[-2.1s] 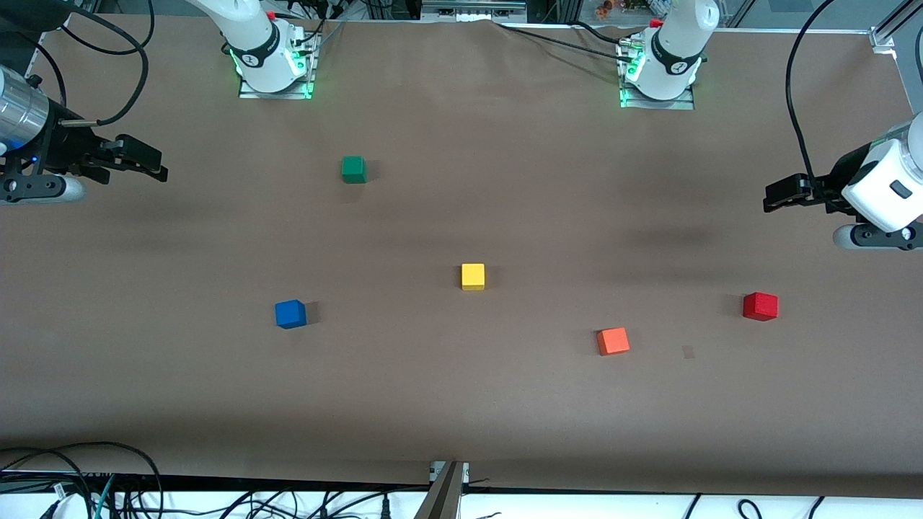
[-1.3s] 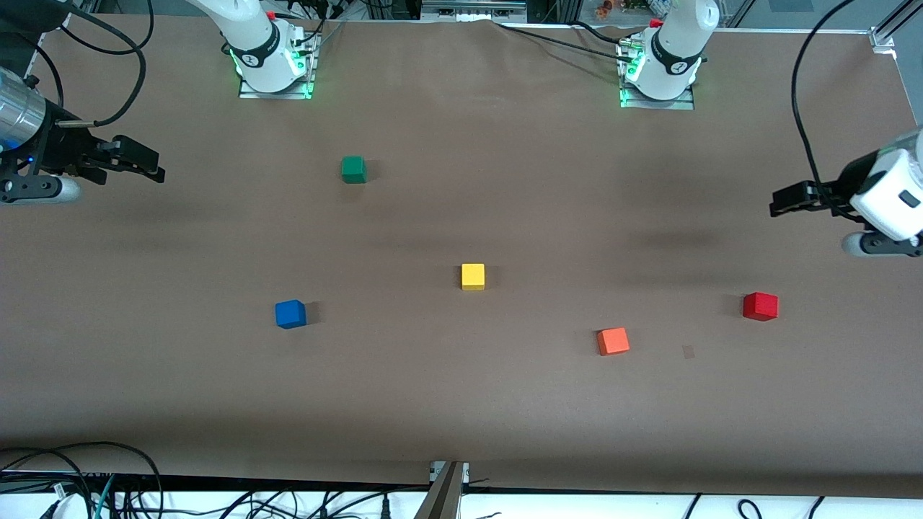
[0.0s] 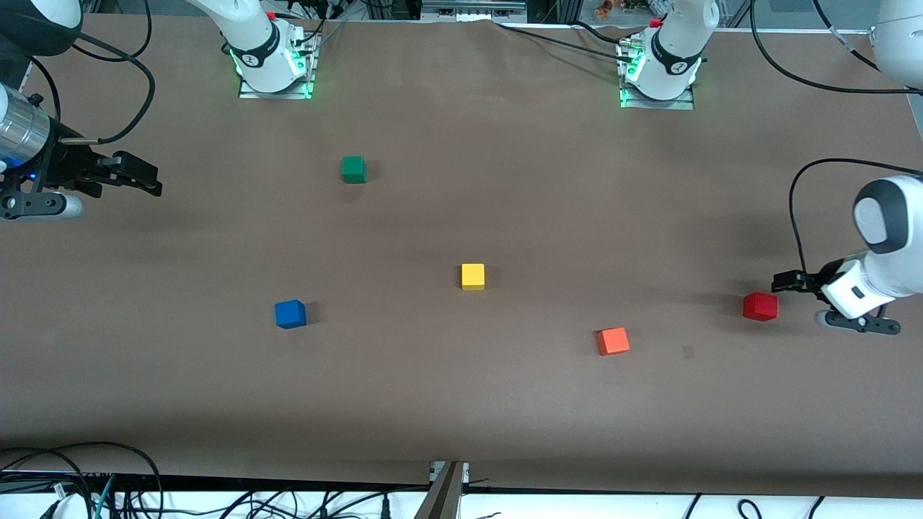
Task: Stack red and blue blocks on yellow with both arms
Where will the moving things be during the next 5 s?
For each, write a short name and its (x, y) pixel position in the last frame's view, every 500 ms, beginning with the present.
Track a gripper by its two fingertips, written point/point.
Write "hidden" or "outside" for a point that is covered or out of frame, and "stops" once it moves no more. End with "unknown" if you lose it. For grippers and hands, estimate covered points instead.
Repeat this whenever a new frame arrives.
red block: (760, 306) (760, 306) (760, 306) (757, 307) (733, 327) (624, 314) (518, 277) (495, 273) (473, 270) stops
robot's left gripper: (775, 288)/(817, 295) (750, 290)/(789, 298) (742, 298)/(780, 307) (749, 303)/(772, 308) (724, 324)/(749, 332) (608, 308)/(633, 313) (497, 272)/(521, 276) (468, 271)/(492, 274) (459, 269)/(483, 271) stops
robot's right gripper: (102, 192)/(157, 191) (102, 193)/(157, 191) (103, 194)/(158, 193) (104, 194)/(159, 193) (113, 201)/(166, 200) (145, 222)/(197, 219) (216, 290)/(262, 282) (256, 320)/(296, 309) (267, 318)/(305, 308) (272, 316)/(303, 308) (277, 316)/(299, 310)

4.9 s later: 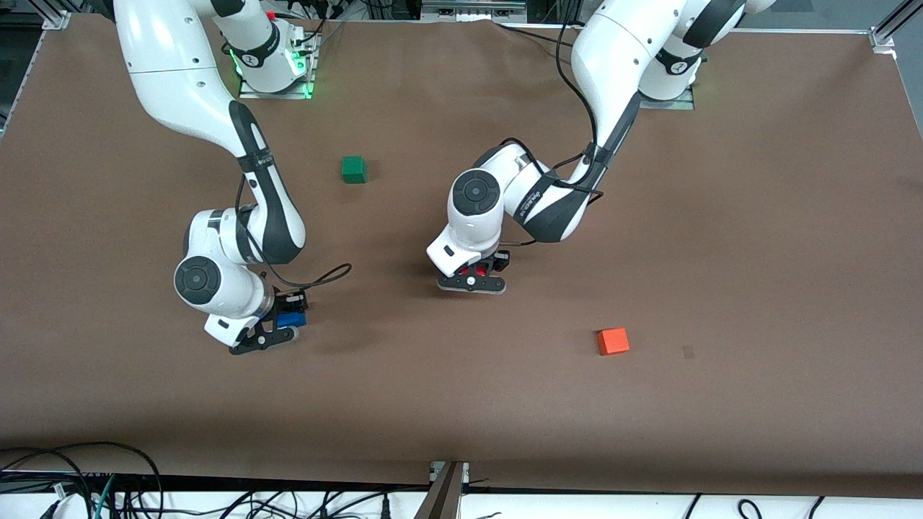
blue block: (290, 313) (284, 316) (260, 305) (255, 304) (274, 300) (363, 280) (444, 258) (456, 259) (469, 261) stops
robot's left gripper: (461, 269)/(484, 271) (461, 269)/(484, 271) (461, 267)/(484, 269) (453, 268)/(493, 269) (522, 290)/(569, 286) (692, 272)/(749, 266) (788, 238)/(847, 235) (758, 215)/(814, 211) stops
robot's right gripper: (277, 315)/(299, 309) (272, 317)/(294, 311) (247, 304)/(272, 297) (240, 302)/(266, 296) (256, 300)/(281, 294) (350, 271)/(377, 270) (437, 255)/(463, 258) (457, 259)/(482, 262) stops

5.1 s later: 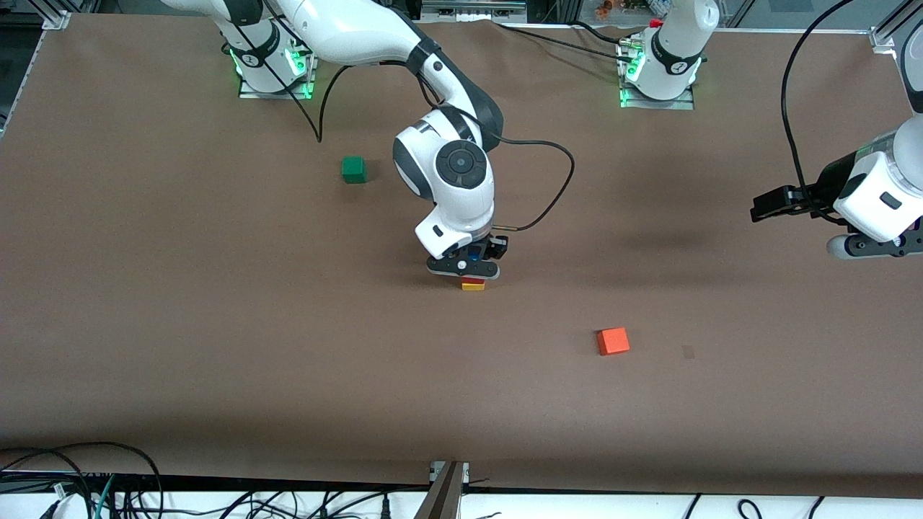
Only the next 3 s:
robot's right gripper: (460, 257)/(484, 260) (459, 257)/(486, 260) (420, 260)/(465, 269) (228, 253)/(275, 268) (148, 202)/(195, 215) (134, 196)/(182, 204) (108, 196)/(156, 202)

